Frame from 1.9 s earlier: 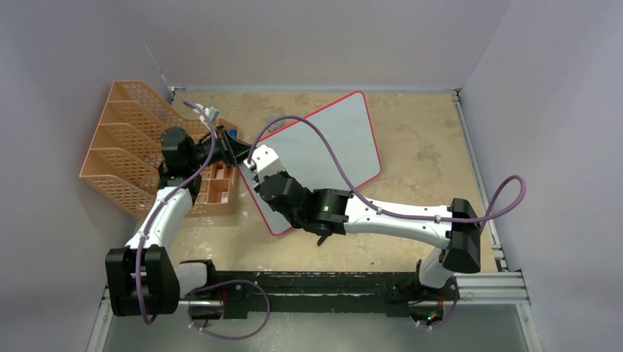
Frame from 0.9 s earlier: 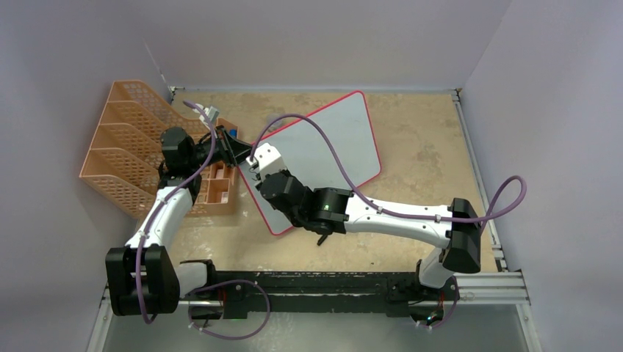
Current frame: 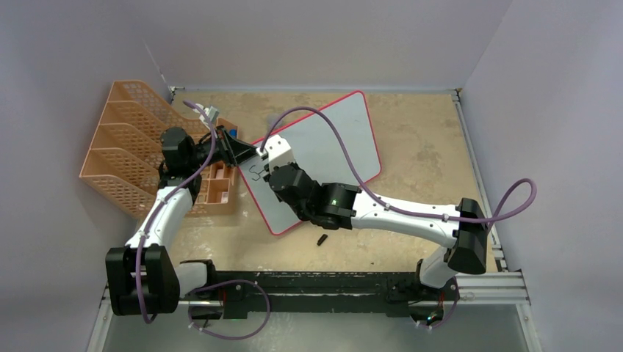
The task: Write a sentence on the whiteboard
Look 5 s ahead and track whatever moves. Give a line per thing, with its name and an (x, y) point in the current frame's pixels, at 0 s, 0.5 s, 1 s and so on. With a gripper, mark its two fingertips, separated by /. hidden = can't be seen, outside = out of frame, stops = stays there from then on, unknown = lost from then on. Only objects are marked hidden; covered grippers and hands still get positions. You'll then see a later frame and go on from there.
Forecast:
robot's right gripper: (276, 173)/(277, 172) (271, 174)/(273, 173) (272, 173)/(273, 172) (271, 174)/(272, 173) (271, 174)/(272, 173) (271, 174)/(272, 173) (270, 176)/(271, 175) (272, 178)/(273, 178) (274, 183)/(275, 183) (277, 186)/(278, 185) (280, 183)/(281, 183)

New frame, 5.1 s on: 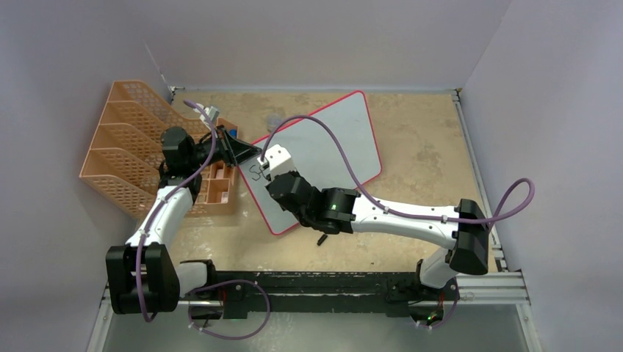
whiteboard marker: (271, 178) (281, 173) stops
robot's right gripper: (280, 183)/(281, 182) (283, 176)/(284, 175) (286, 174)/(287, 173) (285, 171)/(286, 170) (282, 171)/(283, 170) (281, 171)/(282, 170) (283, 174)/(284, 173) stops

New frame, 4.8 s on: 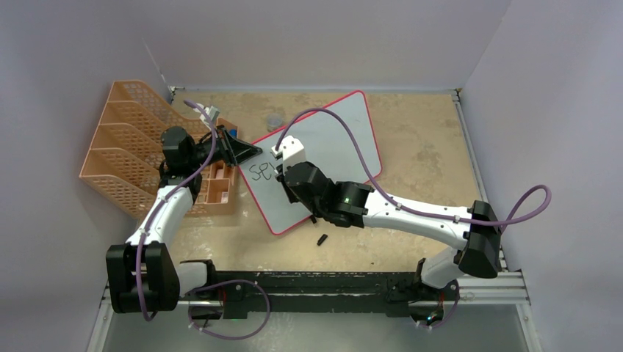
whiteboard marker: (282, 170) (282, 169) (282, 167) (283, 165) (286, 162) (292, 159) (289, 163) stops
robot's right gripper: (285, 177)/(286, 176) (284, 175)/(285, 174) (283, 171)/(284, 170) (285, 169)/(286, 168) (288, 165)/(289, 165) (291, 162)/(292, 161) (288, 165)/(289, 165) (288, 167)/(289, 166) (290, 169)/(291, 168) (293, 172)/(294, 172) (295, 170)/(297, 169)

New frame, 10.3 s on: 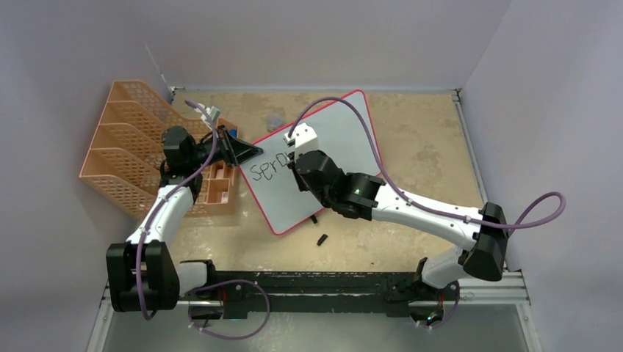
whiteboard marker: (295, 159) (295, 157) (294, 156) (296, 154) (297, 154) (301, 157) (308, 154) stops
robot's right gripper: (297, 165)/(298, 164) (295, 160)/(296, 159) (295, 160)/(296, 159) (296, 158)/(298, 158) (299, 158)/(301, 158) (304, 164)/(305, 163) (309, 157)/(310, 156) (308, 154)/(309, 154) stops

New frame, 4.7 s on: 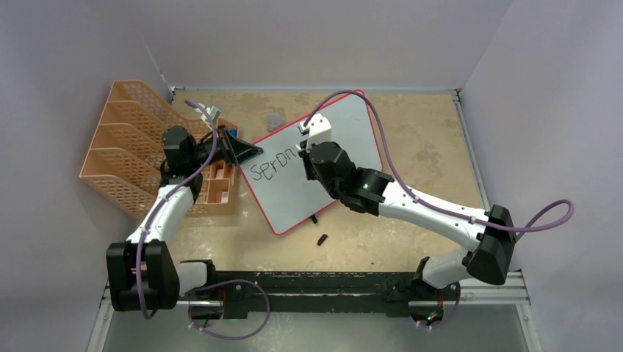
robot's right gripper: (305, 153)/(307, 153) (303, 154)/(304, 154) (303, 157)/(304, 157) (305, 161)/(307, 160) (308, 159)/(309, 158) (307, 156)/(308, 155) (306, 154)/(307, 154) (308, 158)/(309, 157) (309, 160)/(310, 160) (309, 167)/(310, 166) (307, 170)/(308, 170)

